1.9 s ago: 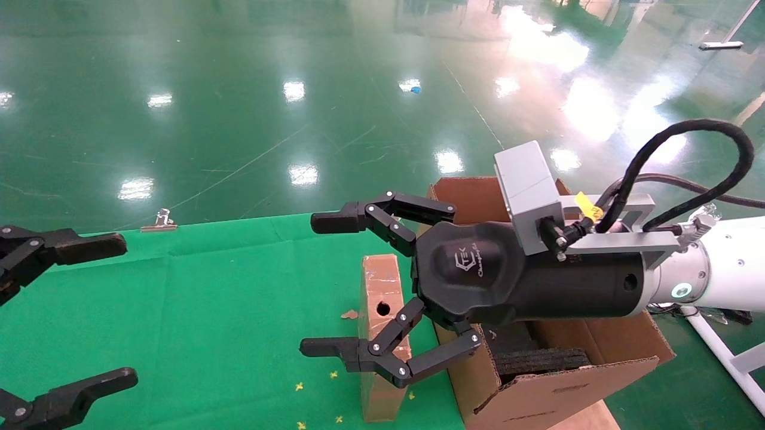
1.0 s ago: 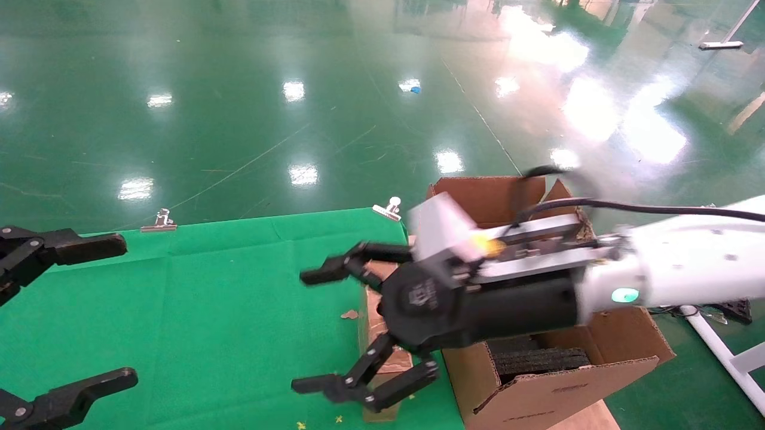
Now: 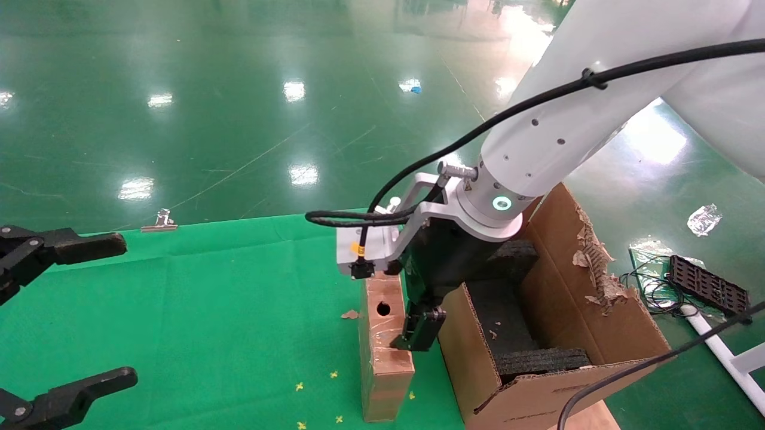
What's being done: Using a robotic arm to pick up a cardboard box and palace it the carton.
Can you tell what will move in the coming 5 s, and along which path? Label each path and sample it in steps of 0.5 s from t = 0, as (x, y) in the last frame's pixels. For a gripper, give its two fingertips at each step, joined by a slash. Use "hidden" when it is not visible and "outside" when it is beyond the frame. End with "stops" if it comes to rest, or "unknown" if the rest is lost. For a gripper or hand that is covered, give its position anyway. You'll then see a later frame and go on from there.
small brown cardboard box: (384, 339) (384, 339) (384, 339) (384, 339) (391, 338) (394, 338) (474, 172) (557, 175) (589, 248) (584, 280) (580, 261)
robot's left gripper: outside/(27, 302) outside/(27, 302) outside/(27, 302) outside/(27, 302) outside/(30, 304) (50, 412)/(45, 313) (64, 377)/(61, 335) (67, 359)/(66, 349) (67, 361)/(66, 348) (63, 383)/(59, 331) (47, 416)/(42, 311)
robot's right gripper: (383, 347)/(377, 289) (382, 324)/(399, 276) (363, 309)/(402, 289) (363, 335)/(402, 313) (373, 343)/(408, 321) (382, 328)/(403, 313) (429, 172)/(437, 166) (562, 163)/(571, 161) (592, 236)/(601, 236) (587, 274)/(595, 273) (579, 258)/(584, 257)

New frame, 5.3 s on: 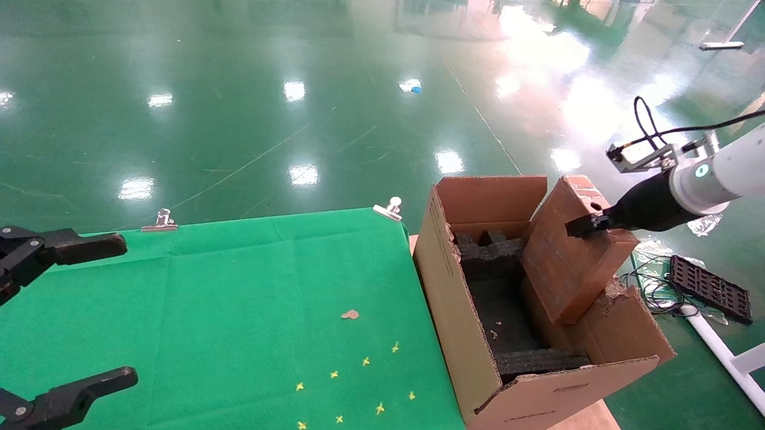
small brown cardboard box: (577, 250) (563, 278) (556, 292) (555, 295) (549, 301) (532, 315) stops
robot's right gripper: (578, 243)/(584, 242) (564, 270)/(568, 270) (555, 296)/(560, 295) (556, 300)/(562, 299) (550, 285)/(568, 282) (534, 189)/(565, 181) (479, 169)/(510, 155) (397, 209)/(421, 185) (341, 252)/(359, 208) (318, 315)/(327, 236) (320, 362)/(322, 258)

